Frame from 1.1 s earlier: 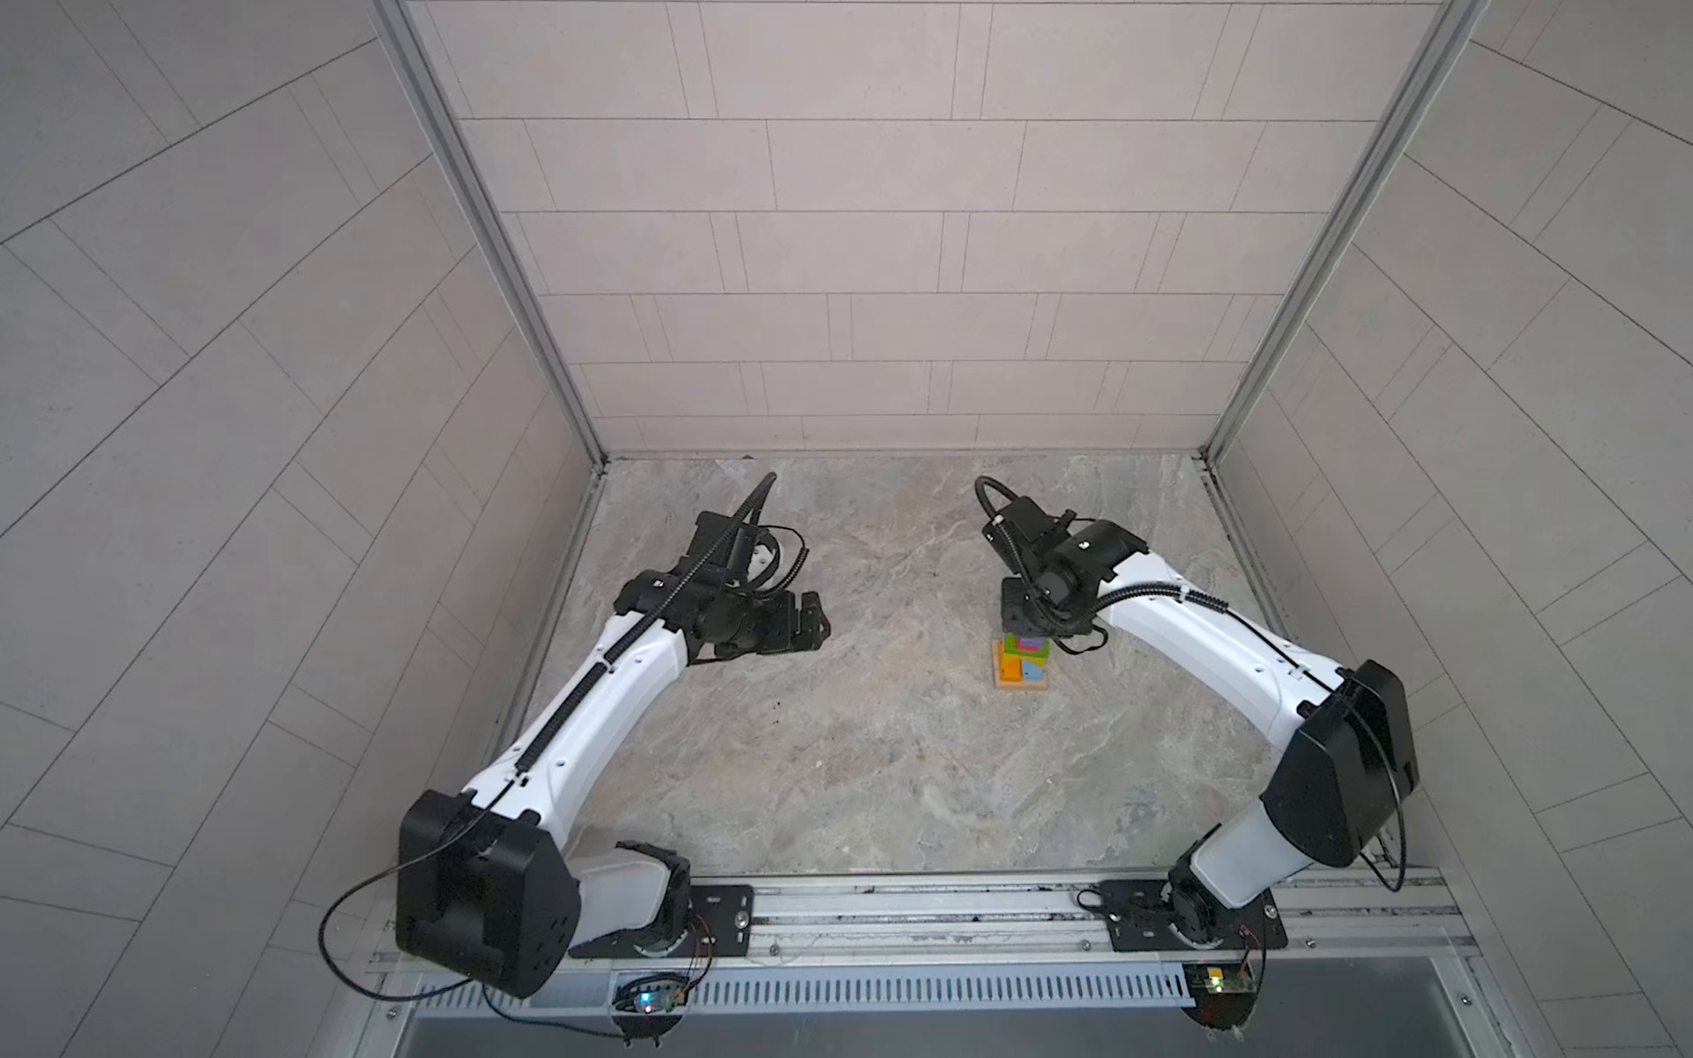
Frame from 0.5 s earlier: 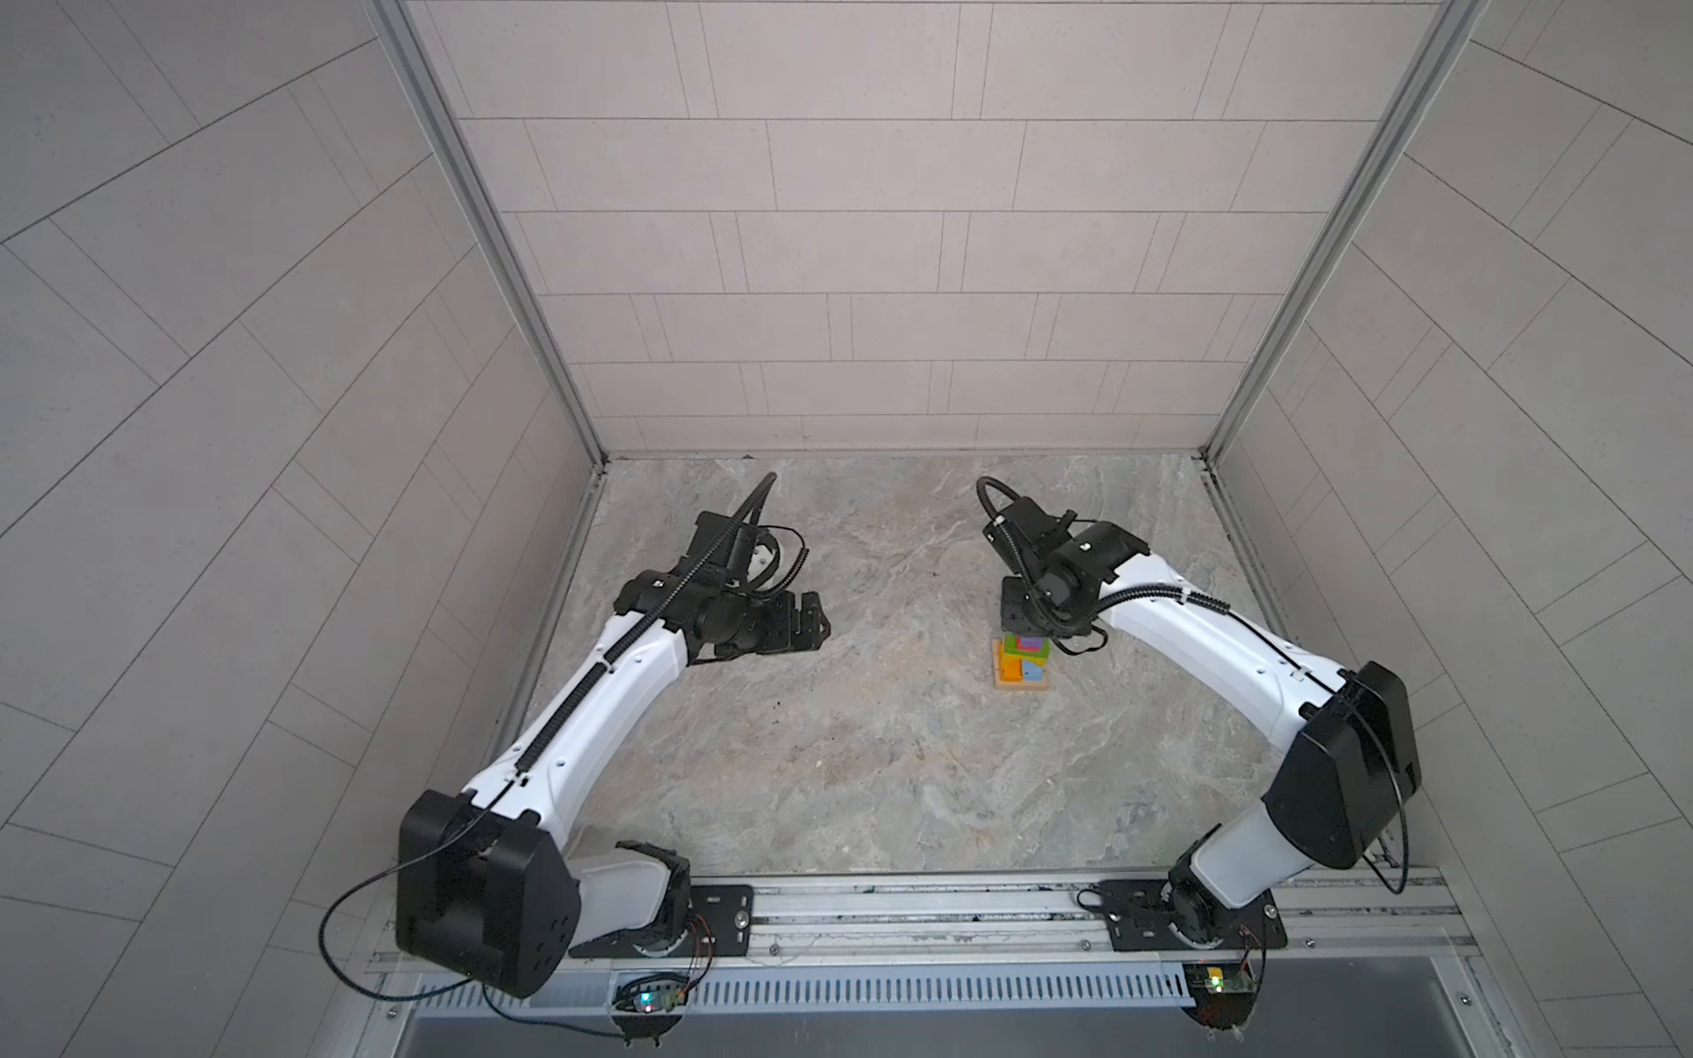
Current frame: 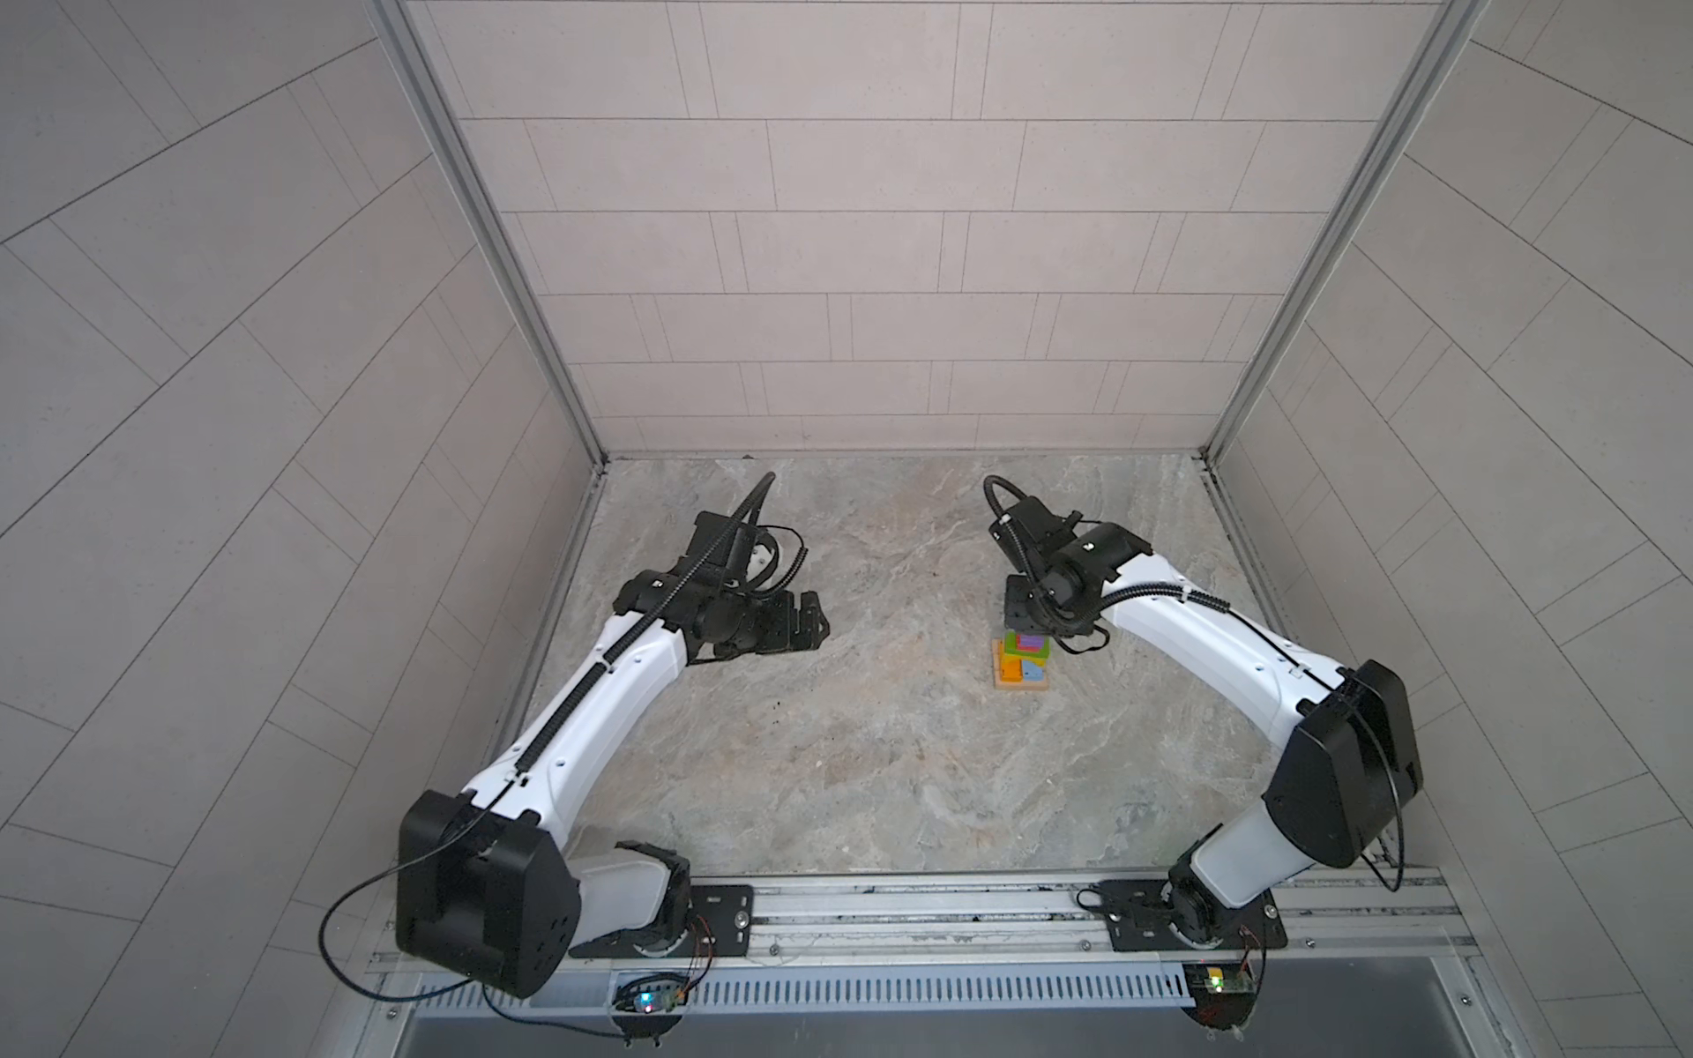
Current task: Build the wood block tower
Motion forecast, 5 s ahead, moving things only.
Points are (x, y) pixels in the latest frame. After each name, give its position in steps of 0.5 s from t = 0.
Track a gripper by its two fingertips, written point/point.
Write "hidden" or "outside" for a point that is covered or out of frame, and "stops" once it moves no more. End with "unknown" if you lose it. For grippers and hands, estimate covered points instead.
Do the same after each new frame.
left gripper: (823, 619)/(823, 635) (823, 619)/(823, 635) (823, 619)/(823, 635) (823, 619)/(823, 635) (823, 619)/(823, 635) (823, 619)/(823, 635) (823, 619)/(823, 635) (823, 619)/(823, 635) (801, 614)/(803, 635) (733, 617)/(768, 633) (657, 621)/(744, 624)
right gripper: (1024, 627)/(1024, 606) (1024, 632)/(1024, 611) (1024, 634)/(1024, 613) (1024, 635)/(1024, 614) (1024, 635)/(1024, 614) (1024, 635)/(1024, 614) (1024, 635)/(1024, 614) (1024, 635)/(1024, 611) (1052, 607)/(1052, 581) (1088, 606)/(1093, 579) (1120, 628)/(1167, 617)

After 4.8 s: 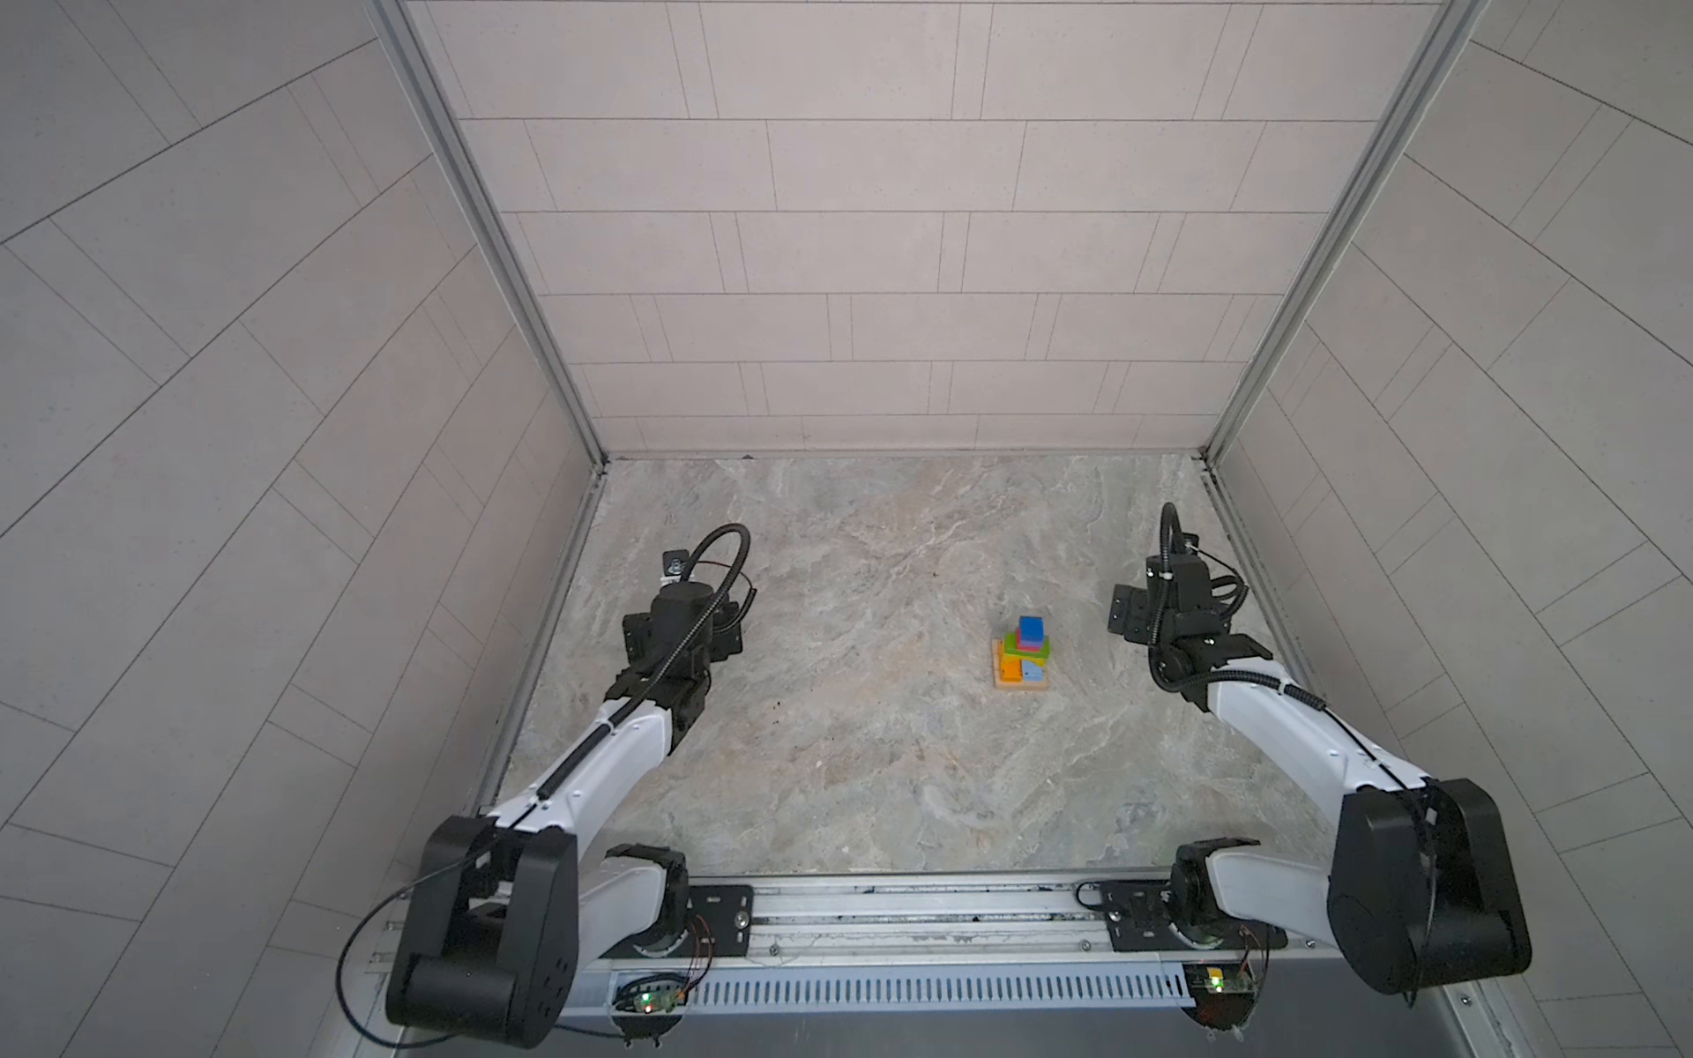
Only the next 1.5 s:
left gripper: (651, 627)/(733, 630) (667, 611)/(762, 616) (651, 598)/(749, 595) (651, 598)/(749, 595)
right gripper: (1116, 630)/(1130, 603) (1124, 627)/(1225, 637) (1119, 616)/(1206, 637) (1111, 590)/(1196, 600)

